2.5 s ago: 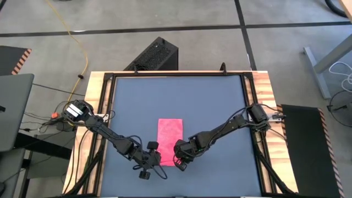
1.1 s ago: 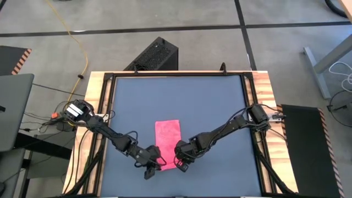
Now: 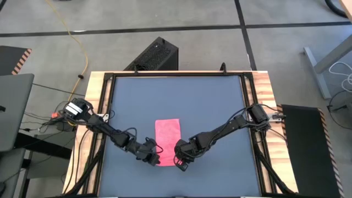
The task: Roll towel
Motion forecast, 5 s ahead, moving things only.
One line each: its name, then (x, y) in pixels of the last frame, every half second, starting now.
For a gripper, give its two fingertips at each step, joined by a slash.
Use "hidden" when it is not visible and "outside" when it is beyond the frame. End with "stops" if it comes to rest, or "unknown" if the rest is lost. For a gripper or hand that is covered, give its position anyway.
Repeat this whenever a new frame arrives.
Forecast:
robot's right gripper: (185, 161)/(185, 160) (182, 159)/(184, 156) (179, 158)/(181, 154) (181, 165)/(182, 160) (176, 164)/(177, 160) (177, 167)/(178, 162) (179, 167)/(180, 163) (179, 165)/(179, 161) (177, 160)/(178, 158) (180, 160)/(180, 160) (183, 170)/(183, 170)

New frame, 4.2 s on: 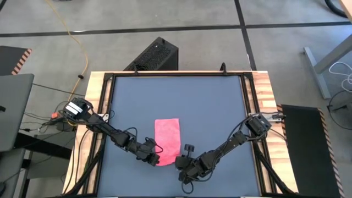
robot's left gripper: (157, 162)/(157, 162) (157, 162)/(157, 162) (157, 161)/(157, 161) (156, 160)/(156, 160) (157, 161)/(158, 162) (157, 160)/(159, 163) (159, 156)/(160, 160) (156, 172)/(155, 177) (158, 165)/(156, 170) (157, 165)/(154, 169) (158, 160)/(156, 164)
robot's right gripper: (178, 159)/(178, 159) (181, 163)/(181, 163) (183, 170)/(183, 170) stops

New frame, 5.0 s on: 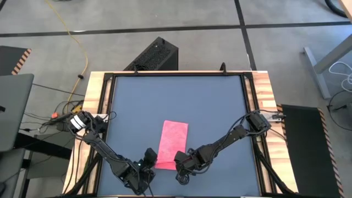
robot's left gripper: (158, 160)/(156, 164) (156, 167)/(153, 170) (157, 169)/(155, 172) (160, 165)/(158, 168) (158, 164)/(156, 168) (159, 165)/(157, 168) (158, 167)/(158, 167) stops

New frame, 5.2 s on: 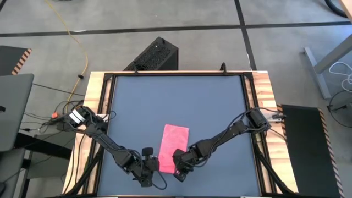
robot's left gripper: (158, 169)/(158, 169) (159, 170)/(159, 170) (161, 169)/(161, 169) (162, 168)/(162, 168) (163, 165)/(163, 165) (164, 166)/(164, 166) (162, 164)/(162, 164) (162, 147)/(162, 147) (169, 157)/(169, 157) (167, 153)/(168, 157) (169, 161)/(170, 164)
robot's right gripper: (180, 173)/(180, 173) (183, 174)/(183, 174) (185, 173)/(185, 173) (183, 170)/(183, 170) (189, 165)/(189, 165) stops

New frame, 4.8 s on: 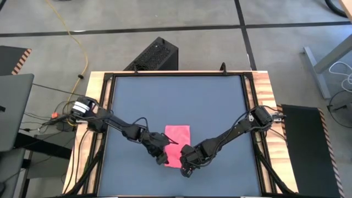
robot's left gripper: (168, 160)/(169, 163) (168, 161)/(170, 164) (168, 156)/(169, 160) (169, 157)/(168, 161) (169, 155)/(168, 160) (170, 153)/(169, 157) (169, 160)/(169, 164) (167, 170)/(167, 170) (169, 174)/(169, 174) (165, 176)/(165, 176) (168, 174)/(168, 174)

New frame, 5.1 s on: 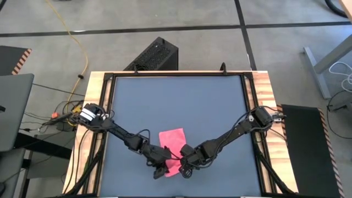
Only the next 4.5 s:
robot's left gripper: (170, 172)/(170, 172) (168, 172)/(168, 172) (168, 172)/(168, 172) (168, 172)/(168, 172) (168, 172)/(168, 172) (167, 172)/(167, 172) (168, 172)/(168, 172) (164, 178)/(164, 178) (163, 179)/(163, 179) (161, 179)/(161, 184)
robot's right gripper: (186, 165)/(187, 164) (186, 165)/(187, 164) (185, 163)/(188, 159) (184, 172)/(185, 167) (185, 173)/(186, 168) (184, 172)/(185, 167) (185, 172)/(185, 168) stops

